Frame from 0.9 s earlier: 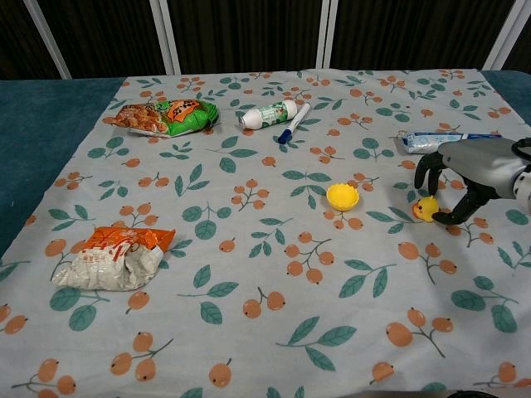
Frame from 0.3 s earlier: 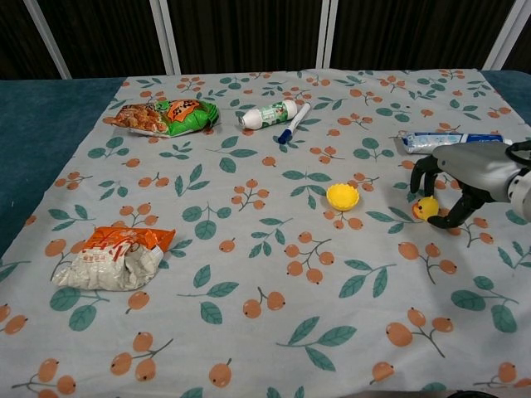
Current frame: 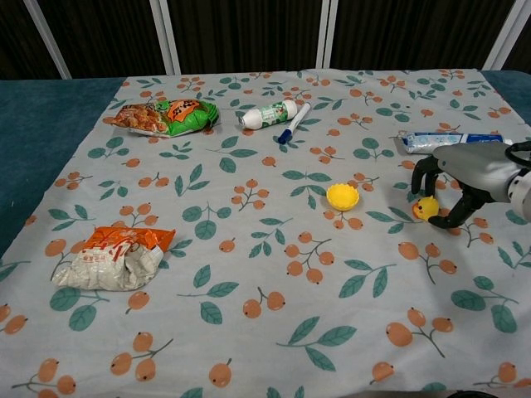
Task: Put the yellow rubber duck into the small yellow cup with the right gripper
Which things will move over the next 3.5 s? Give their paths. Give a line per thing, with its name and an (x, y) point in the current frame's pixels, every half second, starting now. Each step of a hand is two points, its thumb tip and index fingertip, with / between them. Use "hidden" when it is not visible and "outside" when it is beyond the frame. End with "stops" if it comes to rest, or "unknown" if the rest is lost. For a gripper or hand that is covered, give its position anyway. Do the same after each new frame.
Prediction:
yellow rubber duck: (426, 208) (426, 208) (417, 197) (371, 175) (349, 175) (348, 186) (344, 192) (343, 193)
right robot hand: (431, 220)/(415, 192) (430, 220)/(417, 199) (421, 209)/(407, 188) (376, 187)/(362, 167) (354, 187)/(341, 168) (353, 198)/(340, 178) (355, 214)/(327, 165) (396, 185)/(359, 115)

